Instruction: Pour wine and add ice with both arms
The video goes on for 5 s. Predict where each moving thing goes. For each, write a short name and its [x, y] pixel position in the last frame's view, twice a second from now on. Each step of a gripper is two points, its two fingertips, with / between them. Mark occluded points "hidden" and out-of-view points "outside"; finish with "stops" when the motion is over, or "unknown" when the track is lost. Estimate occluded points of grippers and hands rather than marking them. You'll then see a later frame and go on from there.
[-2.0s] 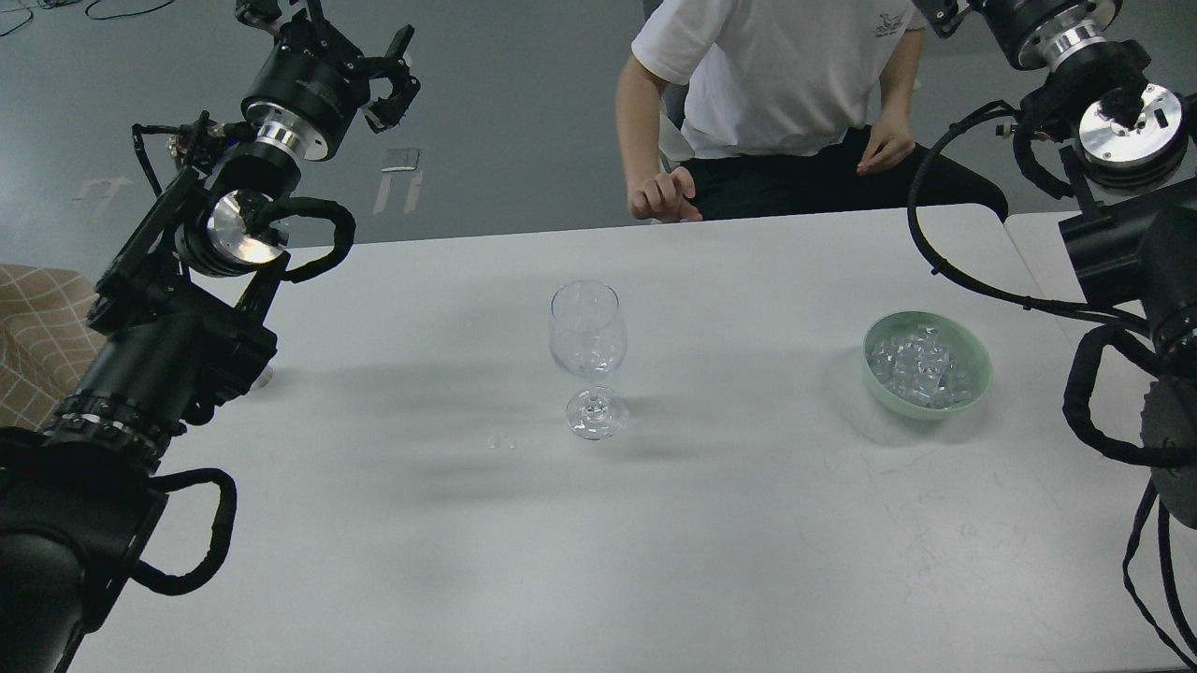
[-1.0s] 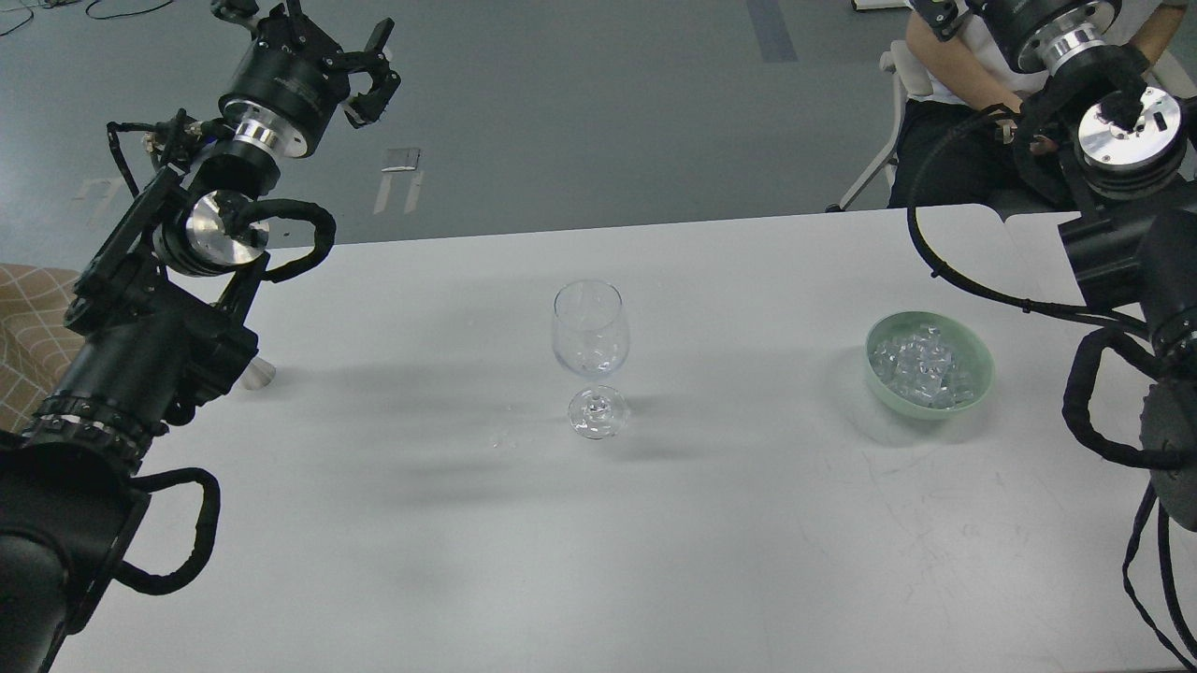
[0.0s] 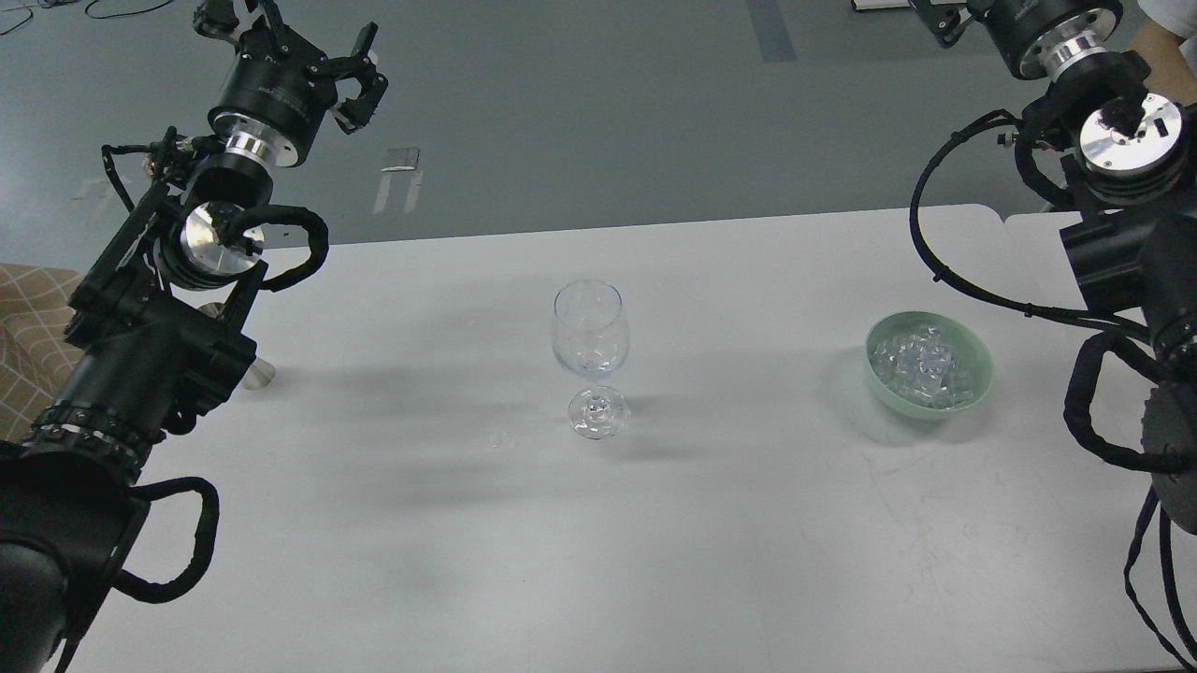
robot's left gripper: outside/[366, 22] outside [143, 16]/[249, 57] [163, 165]/[248, 184] [169, 277]/[243, 298] [185, 335]/[239, 342] [191, 377]/[241, 381] [198, 377]/[246, 377] [210, 359]/[257, 360] [209, 351]/[255, 351] [208, 344]/[250, 344]
robot's right gripper: outside outside outside outside/[960, 1] outside/[962, 10] outside/[961, 23] outside/[964, 31] outside/[966, 37] stops

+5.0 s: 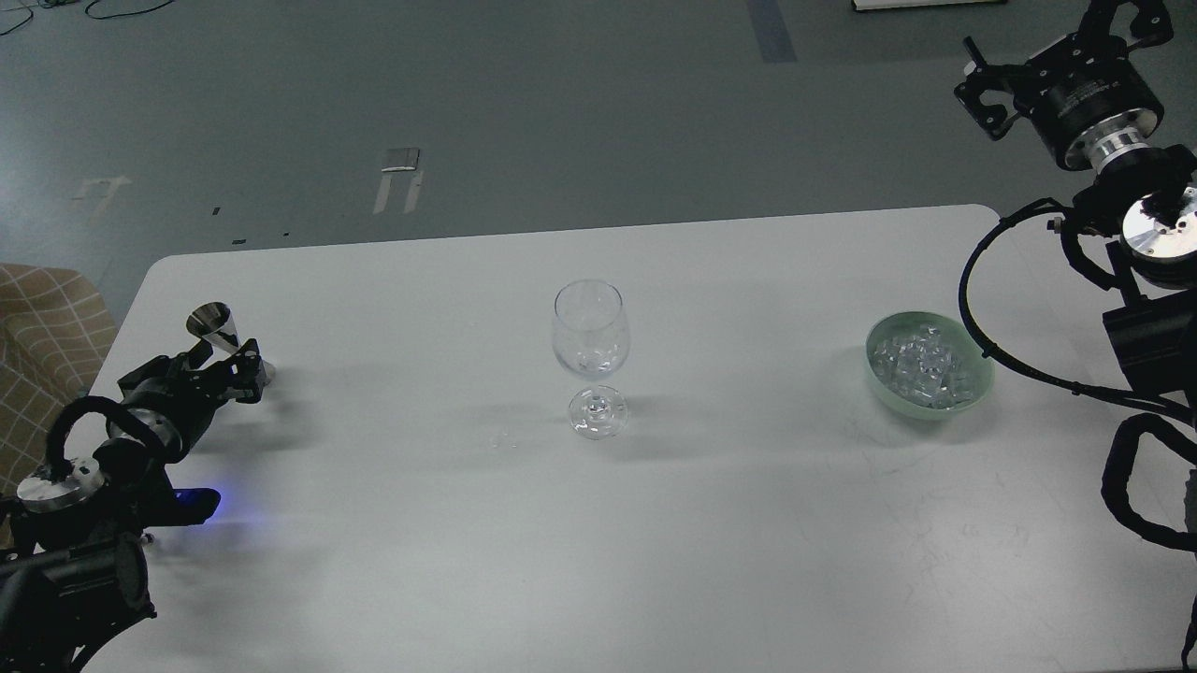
metal jigger: [232, 346] [232, 346] [232, 346] [231, 334] [229, 324] [228, 286] [252, 209] [332, 183] [400, 192] [458, 212] [521, 217]
robot's left gripper: [208, 344]/[250, 344] [214, 335]/[256, 335] [224, 329]/[254, 330] [230, 328]/[252, 328] [229, 321]/[245, 321] [233, 286]/[247, 287] [256, 195]/[265, 197] [360, 179]/[360, 179] [433, 190]/[433, 190] [473, 214]/[473, 214] [538, 214]/[538, 214]
robot's right gripper: outside/[972, 41] outside/[972, 43] outside/[972, 43] outside/[972, 43] outside/[972, 44] outside/[979, 41] outside/[982, 48] outside/[981, 57] outside/[984, 64] [1083, 3]/[986, 68] [1088, 16]/[992, 80]

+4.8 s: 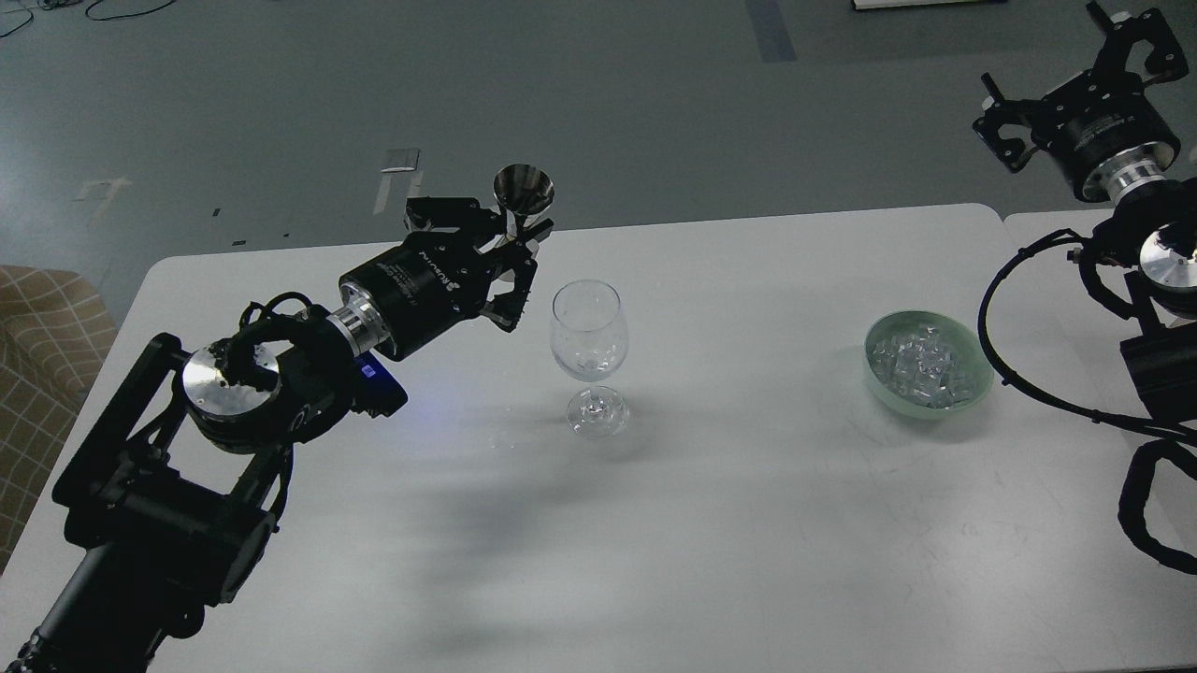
metal jigger: [518, 215] [528, 221] [537, 227] [546, 235] [550, 247] [551, 253] [548, 256] [544, 259] [544, 262] [528, 255] [521, 234]
robot's left gripper: [537, 216]/[537, 216] [534, 226]/[534, 226] [566, 218]/[566, 218] [562, 226]/[562, 226] [569, 234]/[569, 234] [563, 237]/[563, 237] [561, 241]/[561, 241] [556, 240]/[556, 240] [557, 243]/[557, 243] [539, 236]/[539, 236] [541, 215]/[541, 215]
robot's right gripper: [1086, 13]/[990, 77] [1095, 20]/[998, 83] [1096, 21]/[999, 84] [1099, 19]/[1002, 82] [1110, 15]/[1012, 79] [1109, 15]/[1010, 80] [1111, 15]/[1012, 79] [1111, 16]/[1012, 80] [1112, 15]/[1013, 80] [1114, 15]/[1015, 79] [1124, 14]/[1024, 79]

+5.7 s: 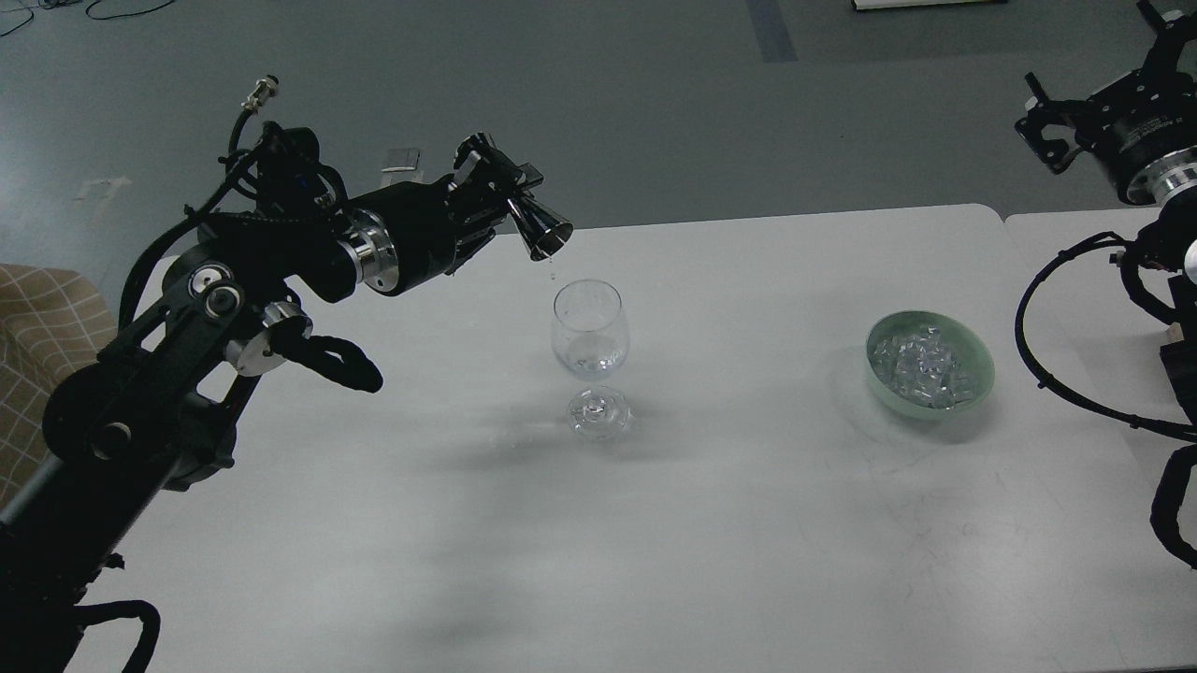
metal jigger: [516, 202] [523, 174] [527, 157] [526, 159] [446, 187] [350, 238] [284, 286] [248, 314] [249, 329] [257, 343] [257, 348]
robot's left gripper: [532, 177]/[532, 177] [554, 143]/[554, 143] [550, 136]/[550, 136] [548, 140]/[548, 140] [434, 89]/[434, 89] [284, 178]/[284, 178] [295, 281]/[295, 281] [260, 310]/[260, 310] [255, 326]/[271, 329] [250, 331]/[279, 336] [225, 337]/[291, 349]
robot's right gripper: [1137, 12]/[1035, 77] [1162, 4]/[1056, 71] [1168, 7]/[1062, 73] [1168, 10]/[1063, 76] [1169, 35]/[1067, 101] [1166, 39]/[1065, 104] [1137, 47]/[1044, 115] [1128, 30]/[1037, 103] [1118, 32]/[1028, 105] stops

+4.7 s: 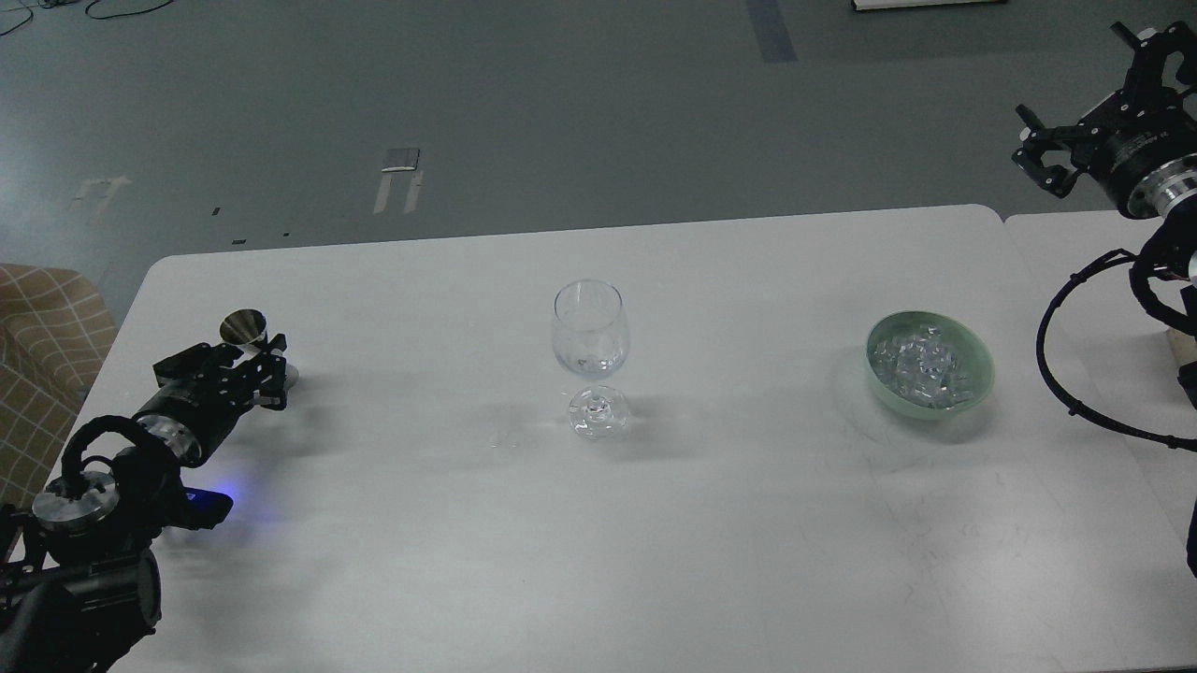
robot's left gripper: [247, 332]/[281, 338] [218, 335]/[288, 349] [171, 323]/[247, 342] [87, 204]/[181, 247] outside/[183, 57] [236, 46]/[299, 107] outside outside/[243, 41] [86, 2]/[196, 64] [92, 15]/[199, 77] [95, 44]/[200, 103]
robot's right gripper: [1114, 34]/[1026, 108] [1114, 35]/[1026, 109] [1117, 39]/[1029, 112] [1119, 36]/[1030, 109] [1144, 18]/[1048, 91] outside/[1121, 61] [1159, 11]/[1120, 107] [975, 63]/[1040, 95] [898, 194]/[975, 180] [921, 301]/[998, 281] [917, 358]/[989, 341]

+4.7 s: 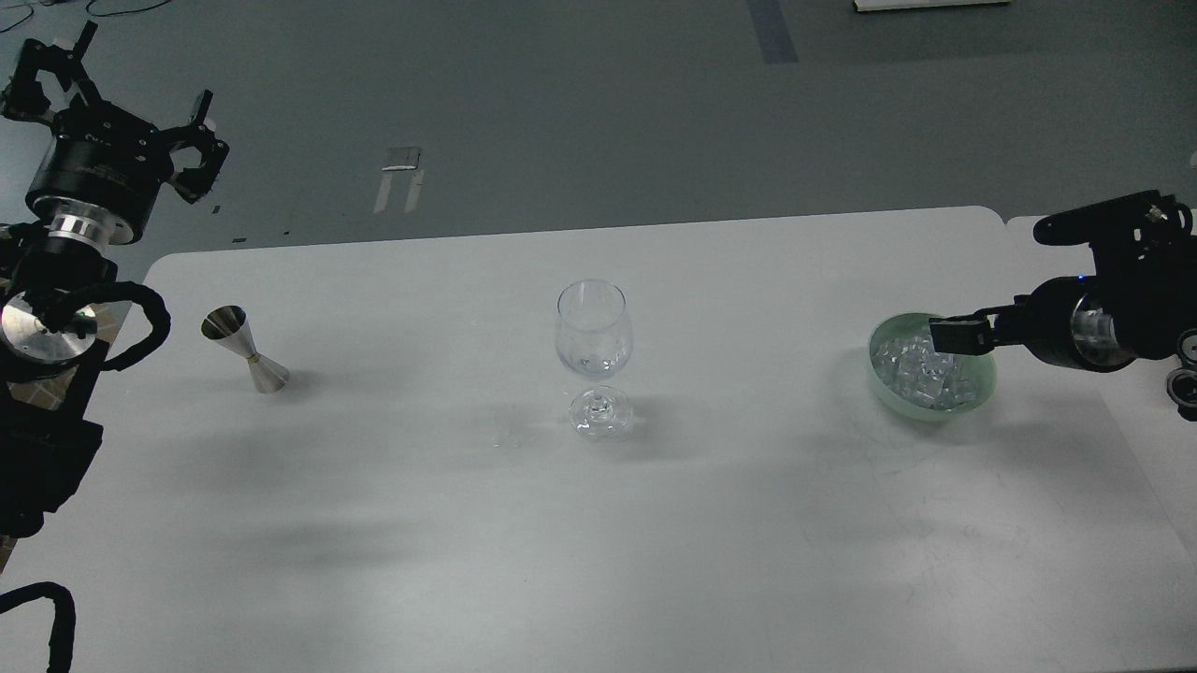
clear ice cube: [911, 359] [911, 359] [910, 358] [910, 356] [916, 353] [860, 295] [772, 249] [609, 240] [588, 251] [591, 342] [591, 357]
robot's left gripper: [93, 31]/[198, 91] [99, 49]/[202, 107] [107, 74]/[207, 130] [106, 87]/[205, 141] stops
robot's right gripper: [934, 332]/[1011, 313] [904, 367]/[967, 353] [897, 374]/[937, 366] [896, 368]/[917, 364] [901, 367]/[922, 362] [909, 308]/[931, 303] [734, 266]/[753, 259] [576, 251]/[598, 241] [565, 270]/[587, 261] [541, 282]/[579, 267] [523, 190]/[606, 178]

